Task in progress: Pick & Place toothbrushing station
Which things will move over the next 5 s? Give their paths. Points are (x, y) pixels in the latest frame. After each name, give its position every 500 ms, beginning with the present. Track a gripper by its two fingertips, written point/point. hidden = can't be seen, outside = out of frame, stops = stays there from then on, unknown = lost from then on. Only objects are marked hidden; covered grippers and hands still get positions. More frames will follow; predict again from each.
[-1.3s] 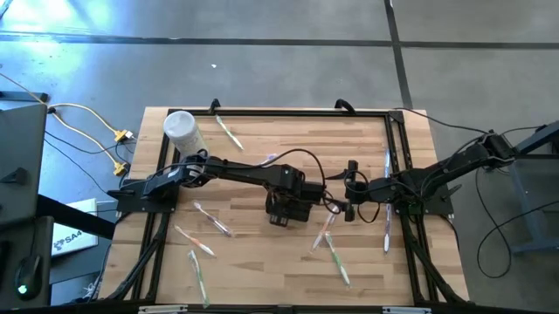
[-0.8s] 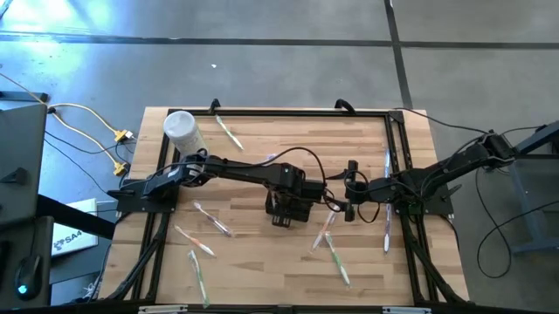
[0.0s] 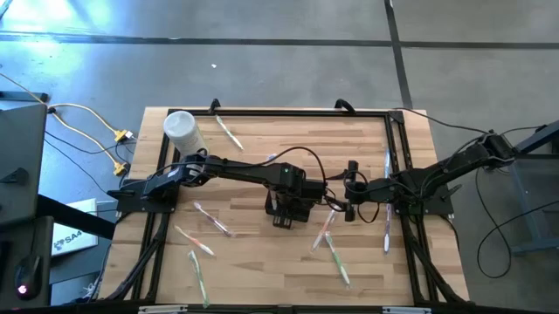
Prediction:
robot's left gripper: (288, 204)/(287, 212) (289, 200)/(287, 210) (290, 198)/(287, 208) (287, 196)/(285, 206) (288, 196)/(286, 206) (289, 192)/(288, 202) (290, 191)/(288, 201) (283, 185)/(282, 196) (273, 198)/(272, 210) (259, 208)/(257, 221) (236, 177)/(236, 190)
robot's right gripper: (323, 197)/(324, 180) (323, 197)/(325, 180) (323, 197)/(325, 180) (323, 197)/(325, 180) (323, 197)/(325, 180) (323, 197)/(325, 180) (323, 197)/(325, 180) (324, 200)/(325, 182) (334, 230)/(326, 213) (355, 251)/(351, 241) (372, 258)/(381, 252)

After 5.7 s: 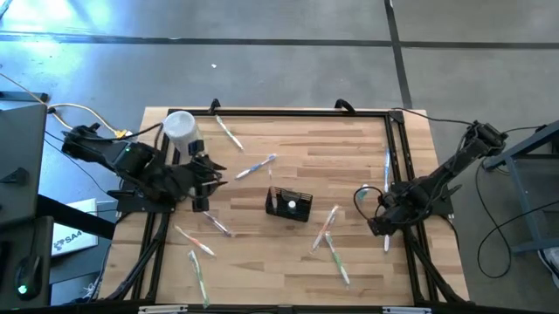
purple wrapped toothbrush: (388, 228) (388, 228) (388, 228) (388, 228) (388, 228) (387, 228) (384, 227) (377, 223) (369, 217) (355, 205) (344, 191)
robot's left gripper: (227, 169)/(228, 182) (235, 176)/(236, 188) (235, 176)/(236, 188) (236, 177)/(236, 189) (237, 179)/(238, 191) (240, 184)/(240, 195) (241, 189)/(242, 201) (242, 191)/(242, 203) (245, 195)/(246, 206) (250, 197)/(250, 209) (260, 202)/(259, 214)
robot's right gripper: (380, 232)/(394, 228) (365, 223)/(379, 220) (364, 233)/(378, 231) (380, 230)/(396, 230) (379, 228)/(394, 228) (380, 226)/(395, 225) (381, 226)/(388, 225) (383, 233)/(383, 233) (371, 227)/(372, 227) (348, 208)/(348, 208) (341, 186)/(342, 186)

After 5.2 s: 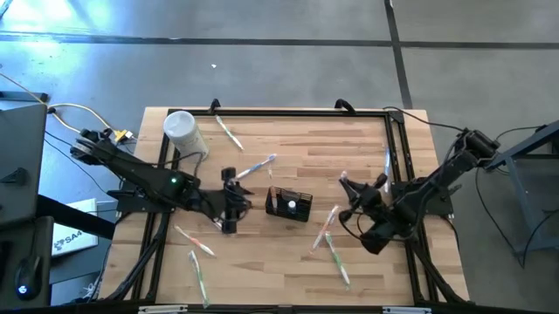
purple wrapped toothbrush: (342, 185) (314, 178) (307, 183) (305, 190) (309, 189) (311, 188) (306, 191) stops
robot's left gripper: (254, 192)/(254, 204) (235, 153)/(238, 163) (241, 161)/(242, 171) (248, 170)/(249, 180) stops
robot's right gripper: (340, 179)/(341, 179) (307, 173)/(307, 172) (306, 185)/(306, 185) (304, 190)/(304, 190) (310, 188)/(310, 187) (310, 189)/(310, 188) (303, 193)/(303, 193) stops

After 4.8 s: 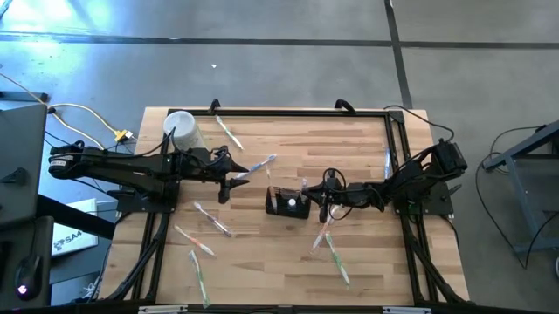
robot's left gripper: (249, 172)/(250, 181) (249, 172)/(249, 182) (249, 172)/(249, 182) (248, 174)/(248, 183) (249, 173)/(250, 182) (249, 176)/(249, 185) (248, 188)/(247, 197) (247, 173)/(248, 182) (243, 164)/(246, 172) (249, 158)/(253, 165) (249, 163)/(252, 169)
robot's right gripper: (302, 193)/(302, 191) (302, 194)/(303, 190) (301, 198)/(303, 189) (302, 194)/(305, 184) (304, 191)/(306, 181) (313, 182)/(317, 172) (321, 202)/(323, 190) (322, 211)/(324, 198) stops

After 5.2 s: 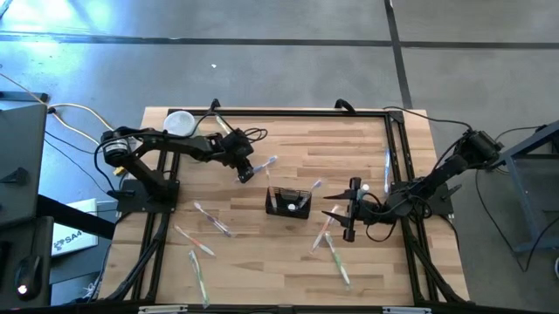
blue wrapped toothbrush: (257, 169) (257, 169) (257, 169) (257, 169) (257, 167) (246, 167) (236, 154) (253, 173) (276, 200) (285, 208) (288, 209)
robot's left gripper: (249, 162)/(253, 169) (252, 164)/(255, 170) (252, 164)/(255, 170) (252, 169)/(255, 175) (250, 174)/(251, 175) (245, 170)/(245, 170) (234, 155)/(234, 156) (245, 171)/(245, 171) (273, 207)/(273, 207) (280, 210)/(280, 210) (284, 211)/(284, 211)

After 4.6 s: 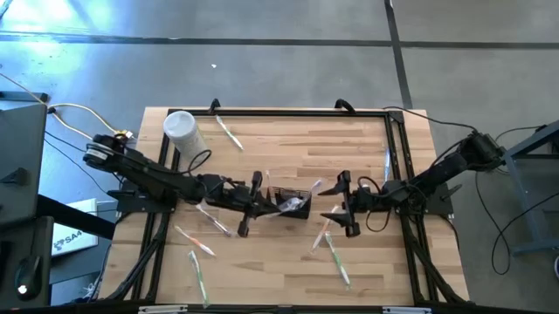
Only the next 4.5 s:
blue wrapped toothbrush: (286, 208) (288, 209) (305, 209) (311, 207) (314, 204) (315, 202) (315, 201) (315, 192) (310, 188) (305, 188)
robot's left gripper: (282, 212)/(282, 212) (288, 211)/(288, 211) (305, 212)/(305, 212) (312, 206)/(312, 206) (312, 206)/(312, 206) (311, 206)/(311, 206) (311, 204)/(310, 212) (309, 194)/(307, 214) (292, 183)/(292, 203) (282, 180)/(284, 199)
robot's right gripper: (321, 216)/(318, 198) (320, 213)/(316, 195) (322, 217)/(317, 199) (321, 216)/(317, 198) (319, 209)/(317, 194) (317, 203)/(317, 202) (316, 203)/(316, 202) (319, 194)/(319, 193) (308, 186)/(308, 186) (303, 185)/(303, 184)

